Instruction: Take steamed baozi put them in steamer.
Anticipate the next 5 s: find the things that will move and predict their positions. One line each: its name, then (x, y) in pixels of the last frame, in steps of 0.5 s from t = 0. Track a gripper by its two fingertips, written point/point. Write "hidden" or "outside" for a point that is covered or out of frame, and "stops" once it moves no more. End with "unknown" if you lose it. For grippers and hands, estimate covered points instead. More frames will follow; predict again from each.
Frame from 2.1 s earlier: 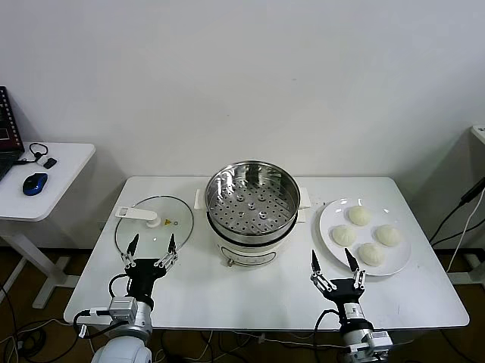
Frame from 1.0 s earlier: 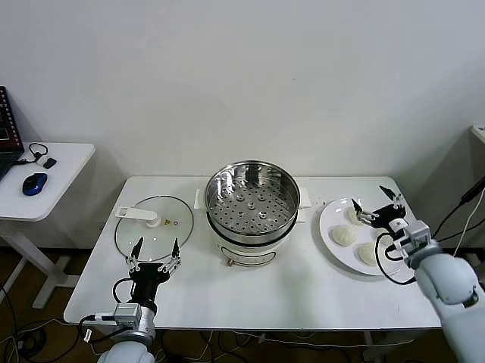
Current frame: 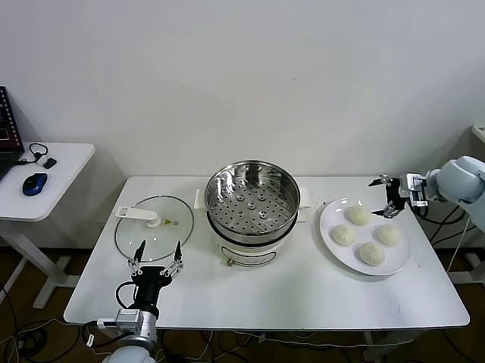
white baozi: (359, 216) (359, 216) (359, 216) (359, 216) (359, 216) (359, 215) (357, 214) (353, 191) (324, 169) (279, 162) (259, 165)
robot's left gripper: (145, 237)/(179, 238) (143, 239)/(176, 240) (141, 239)/(174, 240) (138, 240)/(171, 241) (138, 240)/(170, 242) (137, 239)/(169, 241) (137, 239)/(169, 241) (136, 239)/(168, 241) (139, 240)/(171, 241) (135, 240)/(168, 241) (133, 241)/(165, 241)
robot's right gripper: (372, 192)/(375, 219) (367, 198)/(375, 222) (359, 200)/(367, 222) (357, 202)/(364, 225) (360, 204)/(366, 226) (361, 207)/(366, 229) (358, 209)/(362, 225) (356, 180)/(361, 197) (315, 158)/(326, 176) (262, 152)/(281, 164) (247, 169)/(267, 174)

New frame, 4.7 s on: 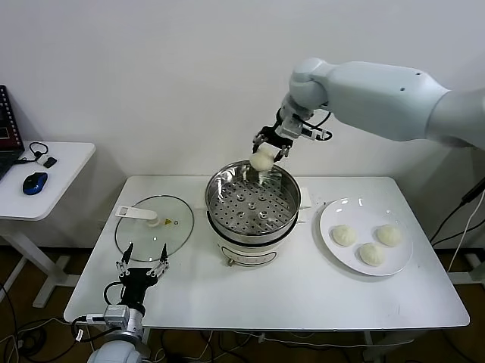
white baozi: (261, 160) (258, 168) (255, 176) (252, 184) stops
robot's right gripper: (251, 156)/(272, 165) (245, 177)/(265, 181) (244, 181)/(263, 186) (240, 175)/(264, 184) (249, 166)/(275, 178) (294, 152)/(310, 178) (347, 186)/(355, 212) (354, 212)/(360, 237) (350, 220)/(356, 244) (345, 224)/(349, 247) (343, 226)/(347, 246)

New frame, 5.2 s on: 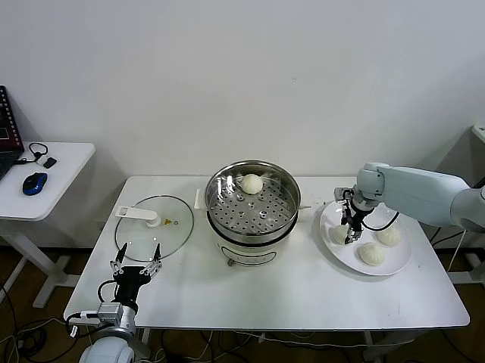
white baozi: (343, 234) (337, 212) (306, 184) (263, 175) (234, 195) (225, 202) stops
robot's right gripper: (344, 228)/(347, 245) (342, 213)/(345, 229) (311, 163)/(314, 181) (257, 170)/(259, 188) (233, 190)/(234, 207) (224, 194)/(225, 212) (233, 180)/(235, 204) (298, 166)/(305, 190) (364, 198)/(375, 223) (375, 234)/(387, 261) (369, 239)/(379, 265)

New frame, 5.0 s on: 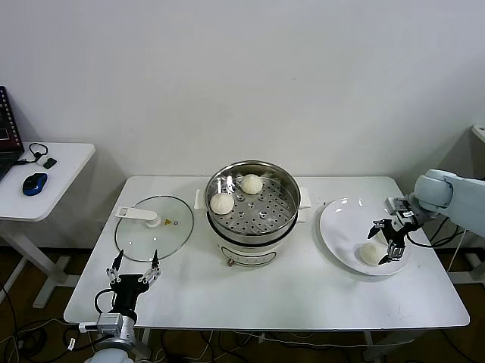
white baozi: (371, 254) (371, 254) (371, 254) (371, 254) (358, 227) (321, 183) (275, 182) (252, 206) (251, 221) stops
robot's left gripper: (123, 246)/(157, 247) (124, 247)/(157, 248) (123, 248)/(156, 248) (123, 247)/(156, 247) (122, 246)/(156, 246) (120, 243)/(154, 244) (118, 244)/(152, 244) (113, 244)/(147, 244) stops
robot's right gripper: (369, 239)/(379, 265) (372, 240)/(381, 265) (368, 243)/(378, 268) (370, 247)/(376, 264) (357, 225)/(366, 242) (319, 173)/(332, 189) (263, 173)/(282, 183) (240, 203)/(262, 209) (240, 219)/(261, 223) (237, 220)/(262, 225) (243, 205)/(273, 212)

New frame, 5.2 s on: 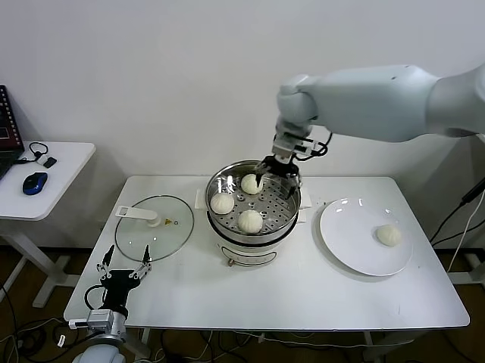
white baozi: (388, 235) (388, 235) (388, 235) (388, 235) (388, 235) (388, 235) (388, 235) (385, 224) (364, 196) (322, 178) (284, 184)
robot's left gripper: (113, 242)/(148, 242) (118, 243)/(152, 243) (117, 248)/(151, 248) (114, 253)/(148, 252) (115, 256)/(149, 256) (115, 257)/(149, 256) (115, 257)/(149, 256) (115, 256)/(149, 255) (118, 253)/(151, 253) (117, 248)/(151, 248) (114, 246)/(149, 246)
robot's right gripper: (257, 190)/(286, 202) (322, 178)/(339, 203) (368, 197)/(383, 222) (382, 209)/(396, 232) (390, 217)/(403, 240) (389, 224)/(400, 247) (385, 226)/(395, 248) (387, 227)/(392, 239) (368, 192)/(375, 205) (323, 170)/(330, 185) (287, 178)/(291, 192)

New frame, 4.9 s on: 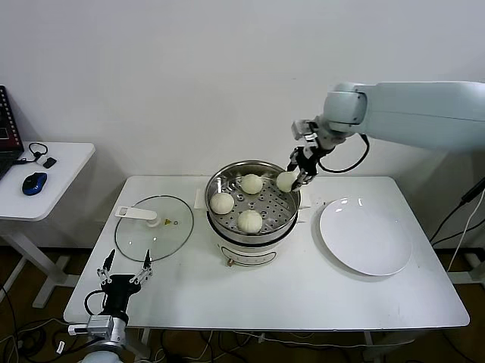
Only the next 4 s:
white baozi: (287, 181) (273, 194) (273, 200) stops
robot's left gripper: (115, 246)/(149, 246) (112, 246)/(147, 246) (112, 244)/(146, 244) (112, 245)/(146, 246) (114, 246)/(148, 247) (119, 246)/(153, 248) (122, 252)/(155, 253) stops
robot's right gripper: (292, 175)/(296, 190) (275, 189)/(278, 203) (273, 192)/(277, 212) (274, 179)/(278, 203) (267, 154)/(261, 181) (271, 138)/(251, 165) (318, 148)/(286, 160) (351, 235)/(318, 237) (364, 249)/(330, 248)

